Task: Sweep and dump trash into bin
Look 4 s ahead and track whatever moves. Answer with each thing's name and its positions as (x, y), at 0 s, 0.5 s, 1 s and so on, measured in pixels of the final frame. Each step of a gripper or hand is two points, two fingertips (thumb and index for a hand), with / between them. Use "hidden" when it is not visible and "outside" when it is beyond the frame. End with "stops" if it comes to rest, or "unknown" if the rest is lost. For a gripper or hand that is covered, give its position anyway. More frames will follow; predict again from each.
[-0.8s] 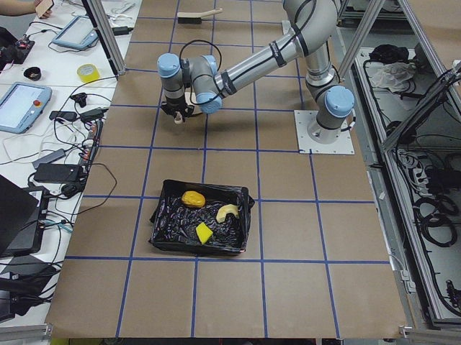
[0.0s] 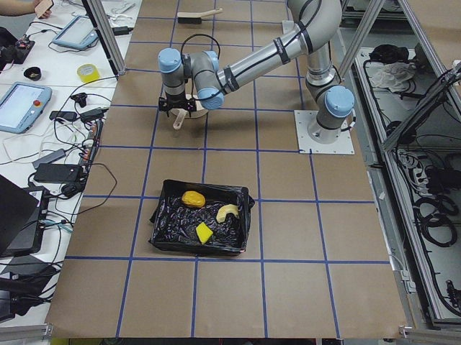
human hand: (49, 8)/(50, 14) (47, 7)/(49, 14) (46, 7)/(47, 14) (45, 7)/(46, 14) (46, 7)/(47, 14) (47, 5)/(52, 14) (45, 10)/(53, 12) (42, 14)/(54, 10) (40, 17)/(55, 9)
robot's left gripper: (170, 116)/(190, 116) (180, 133)/(201, 128) (194, 173)/(213, 159) (195, 189)/(212, 172) (182, 151)/(197, 135) (191, 110)/(200, 94) (206, 71)/(210, 57) (219, 50)/(219, 36) (222, 49)/(220, 34)

